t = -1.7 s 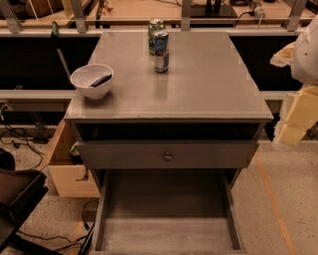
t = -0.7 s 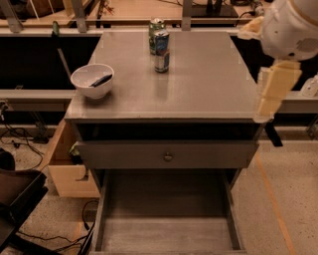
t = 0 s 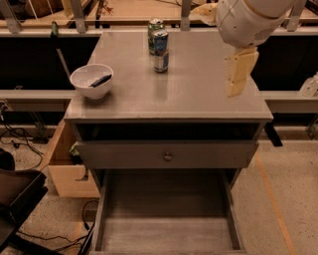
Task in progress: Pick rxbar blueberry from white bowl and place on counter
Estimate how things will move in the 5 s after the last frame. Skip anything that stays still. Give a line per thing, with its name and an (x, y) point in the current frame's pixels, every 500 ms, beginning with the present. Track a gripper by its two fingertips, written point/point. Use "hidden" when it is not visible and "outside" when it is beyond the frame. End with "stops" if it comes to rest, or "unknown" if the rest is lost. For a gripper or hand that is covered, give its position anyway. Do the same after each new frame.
robot gripper with yellow fingers: (190, 15)/(232, 96) (173, 18)/(215, 97) (156, 21)/(199, 97) (138, 24)/(181, 97) (119, 29)/(163, 94) (112, 40)/(150, 91) (107, 49)/(139, 89) (101, 60)/(127, 88) (96, 64)/(120, 88) (94, 68)/(113, 87) (98, 74)/(105, 81)

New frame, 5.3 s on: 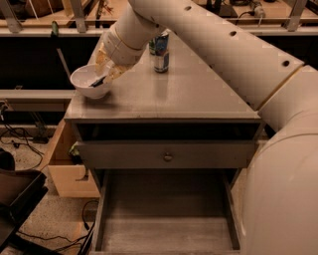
blue rxbar snack bar: (100, 81) (100, 81) (99, 81) (98, 82) (98, 80) (98, 74) (99, 64) (102, 69) (100, 75) stops
robot gripper with yellow fingers: (98, 73)/(105, 82) (94, 71)/(108, 86) (97, 76)/(106, 84) (98, 78)/(103, 83) (97, 76)/(101, 79) (96, 66)/(100, 68) (96, 45)/(100, 47) (119, 18)/(123, 20) (140, 9)/(143, 11) (145, 7)/(152, 17) (130, 6)/(148, 36)

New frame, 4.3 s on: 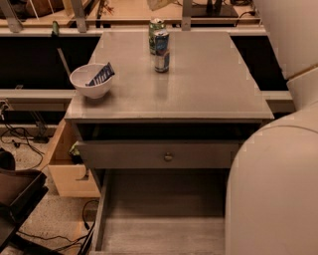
robot gripper with yellow fingers: (150, 7)/(153, 10) (135, 7)/(149, 30) (121, 6)/(146, 49) (109, 8)/(142, 64) (105, 14)/(140, 68) (101, 20)/(137, 73) (98, 27)/(131, 75) (99, 36)/(123, 73) (101, 43)/(118, 71) (103, 50)/(114, 69) (100, 46)/(119, 75)

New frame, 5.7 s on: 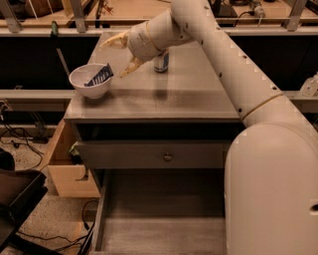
blue rxbar snack bar: (100, 76) (100, 76) (100, 76) (100, 76) (100, 76) (100, 76) (99, 76) (92, 77) stops
white bowl: (91, 80) (91, 80) (91, 80) (91, 80) (91, 80) (91, 80) (90, 80) (83, 80) stops
robot gripper with yellow fingers: (100, 48)/(120, 77) (106, 56)/(115, 70) (101, 50)/(120, 78) (96, 36)/(130, 86) (91, 31)/(132, 88) (88, 36)/(127, 87) (89, 54)/(114, 84) (98, 63)/(107, 76) (103, 68)/(106, 74) stops

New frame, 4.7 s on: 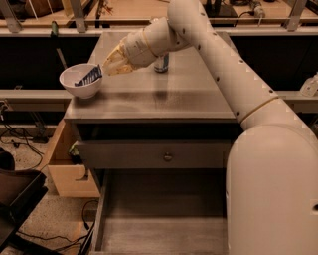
robot gripper with yellow fingers: (103, 68)/(107, 74) (103, 68)/(106, 74) (99, 63)/(110, 77) (95, 57)/(114, 80) (94, 54)/(114, 79) (95, 57)/(112, 77) (92, 58)/(114, 81) (91, 60)/(114, 85) (96, 66)/(108, 80) (100, 70)/(104, 76) (101, 68)/(105, 74)

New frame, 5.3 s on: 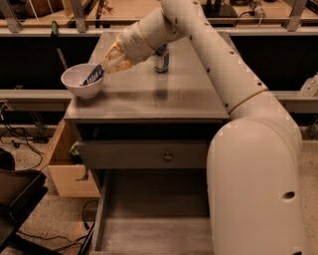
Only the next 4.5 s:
robot gripper with yellow fingers: (102, 66)/(106, 72) (99, 55)/(104, 60) (94, 36)/(98, 41) (96, 16)/(101, 19) outside (102, 5)/(118, 18) (95, 9)/(136, 46) (87, 6)/(138, 57) (87, 23)/(125, 65) (83, 38)/(122, 78)

